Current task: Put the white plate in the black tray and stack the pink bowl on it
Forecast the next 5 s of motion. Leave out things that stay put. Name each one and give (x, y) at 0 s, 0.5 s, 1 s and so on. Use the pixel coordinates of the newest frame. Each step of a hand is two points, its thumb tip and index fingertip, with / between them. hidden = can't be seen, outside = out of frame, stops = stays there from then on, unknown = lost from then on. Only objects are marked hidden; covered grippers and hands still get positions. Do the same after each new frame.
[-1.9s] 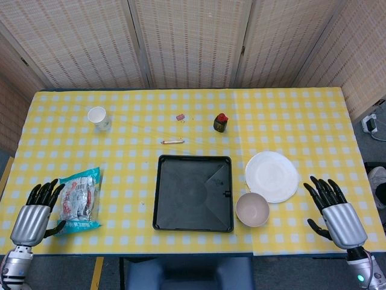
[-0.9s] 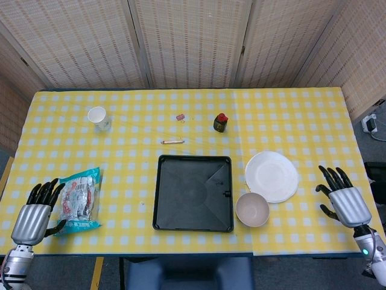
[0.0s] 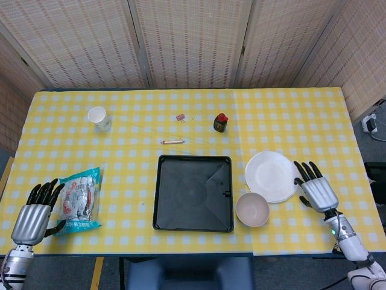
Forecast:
white plate: (271, 177) (271, 177) (268, 174) (267, 173) (267, 172) (264, 166) (242, 167) (213, 175) (191, 181) (188, 184) (189, 191)
left robot hand: (66, 220)/(64, 184) (66, 221)/(65, 184) (66, 221)/(65, 184) (65, 221)/(63, 184) (65, 221)/(64, 184) (65, 221)/(64, 184) (63, 220)/(61, 183) (60, 219)/(57, 182) stops
right robot hand: (300, 196)/(295, 184) (294, 196)/(290, 184) (289, 192)/(285, 184) (285, 190)/(282, 185) (287, 185)/(285, 181) (286, 176)/(284, 172) (263, 173)/(262, 169) (232, 177)/(230, 174) (210, 182)/(207, 179) (206, 188)/(192, 172) (206, 201)/(188, 181)

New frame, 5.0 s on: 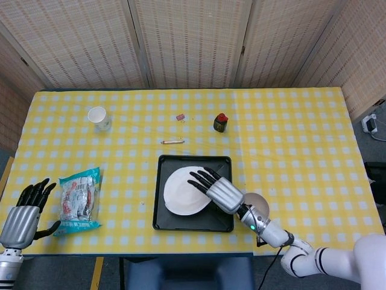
pink bowl: (253, 209) (253, 209) (253, 209) (253, 209) (253, 209) (253, 209) (250, 205) (235, 195) (211, 190) (196, 188) (191, 187)
right robot hand: (206, 201)/(188, 181) (212, 208)/(189, 184) (219, 211)/(198, 187) (249, 222)/(231, 197) (268, 231)/(258, 216) (261, 225)/(255, 217) (256, 222)/(256, 219) (244, 211)/(244, 208) (222, 205)/(221, 202) (206, 202)/(206, 199) (203, 201)/(200, 198)

